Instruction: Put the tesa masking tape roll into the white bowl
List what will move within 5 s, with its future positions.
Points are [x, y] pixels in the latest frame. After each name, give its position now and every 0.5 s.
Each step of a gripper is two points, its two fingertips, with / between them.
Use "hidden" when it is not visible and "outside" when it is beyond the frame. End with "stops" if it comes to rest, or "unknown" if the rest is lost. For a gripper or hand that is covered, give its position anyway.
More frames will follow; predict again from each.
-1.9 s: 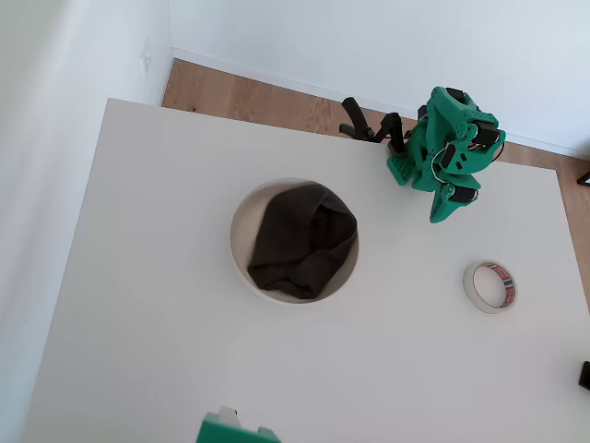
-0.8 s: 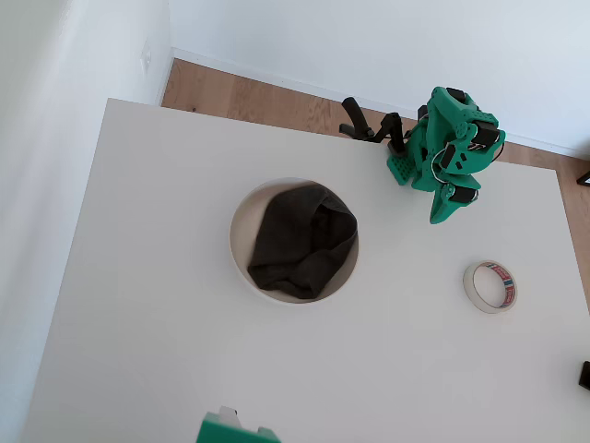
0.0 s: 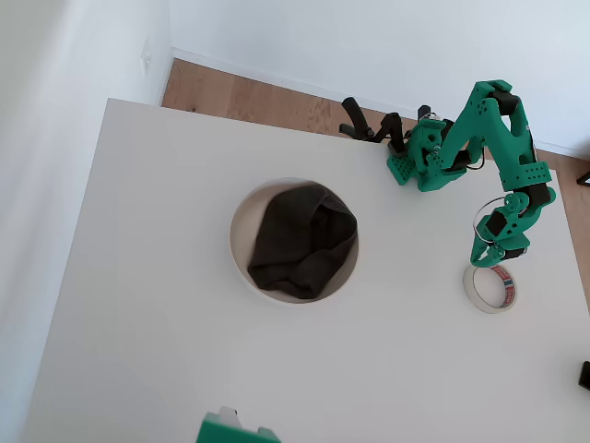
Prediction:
white masking tape roll: [490, 286] [490, 286] [490, 286] [490, 286] [490, 286] [490, 286] [490, 286] [489, 286] [490, 285] [498, 282] [506, 278]
gripper: [473, 266]/[473, 266] [502, 266]/[507, 272] [485, 265]/[492, 278] [484, 264]/[490, 277] [477, 259]/[482, 273] [473, 255]/[476, 267] [472, 258]/[478, 274] [469, 257]/[475, 274] [468, 254]/[472, 267] [471, 253]/[472, 256] [487, 257]/[489, 260]

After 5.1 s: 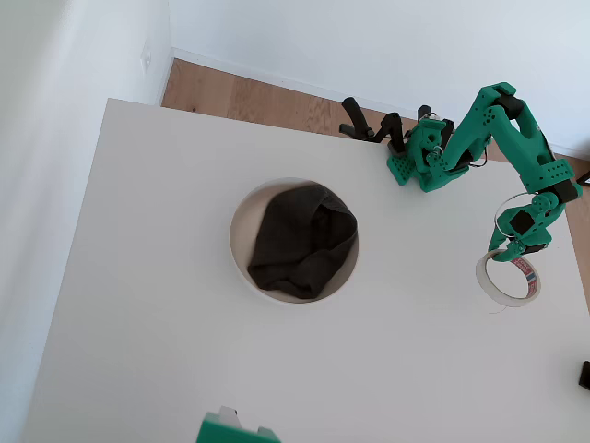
white masking tape roll: [508, 278] [443, 253] [377, 229] [311, 231] [278, 243] [269, 253] stops
gripper: [490, 256]/[492, 259] [485, 243]/[486, 245] [387, 226]/[387, 227] [309, 224]/[308, 225] [296, 233]/[286, 236] [293, 227]/[292, 227] [340, 242]/[340, 242] [465, 232]/[465, 232] [456, 221]/[456, 221] [430, 221]/[430, 221] [431, 223]/[431, 223]

